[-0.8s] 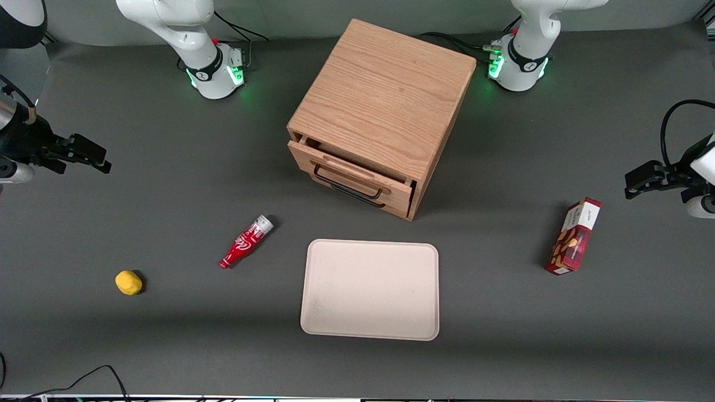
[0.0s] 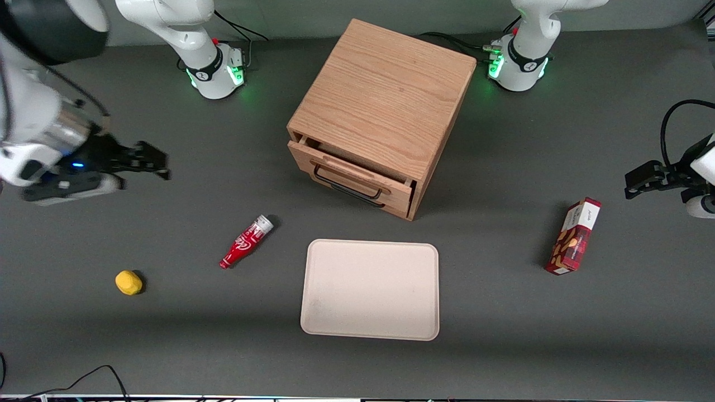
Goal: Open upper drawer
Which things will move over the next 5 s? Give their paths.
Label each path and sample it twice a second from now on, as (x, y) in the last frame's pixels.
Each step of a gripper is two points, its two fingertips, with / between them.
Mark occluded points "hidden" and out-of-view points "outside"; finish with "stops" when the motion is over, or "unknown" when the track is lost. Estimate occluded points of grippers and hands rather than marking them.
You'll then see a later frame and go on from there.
wooden upper drawer with black handle: (370, 132) (370, 132) (370, 132) (370, 132) (369, 134) (369, 135) (367, 140) (358, 157) (345, 183) (336, 201) (333, 207)
gripper: (126, 185)/(167, 177) (254, 185)/(288, 159) (296, 192)/(321, 159) (314, 211)/(336, 180) (322, 219)/(343, 189) (324, 218)/(344, 187) (322, 222)/(340, 190) (308, 245)/(327, 213) (284, 265)/(304, 232) (270, 287)/(290, 253) (264, 294)/(286, 261)

